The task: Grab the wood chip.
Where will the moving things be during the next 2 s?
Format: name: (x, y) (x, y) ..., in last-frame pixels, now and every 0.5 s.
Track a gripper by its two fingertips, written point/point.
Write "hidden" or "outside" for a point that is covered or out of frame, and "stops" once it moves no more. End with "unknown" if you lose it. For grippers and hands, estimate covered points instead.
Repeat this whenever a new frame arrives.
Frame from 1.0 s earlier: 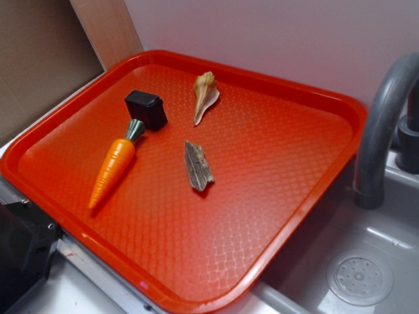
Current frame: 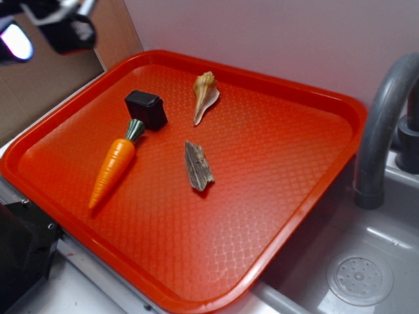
robot's right gripper: (34, 57)/(83, 46) (127, 107)/(178, 98) (164, 146)/(215, 146) (173, 165)/(221, 169) (185, 167)/(226, 171)

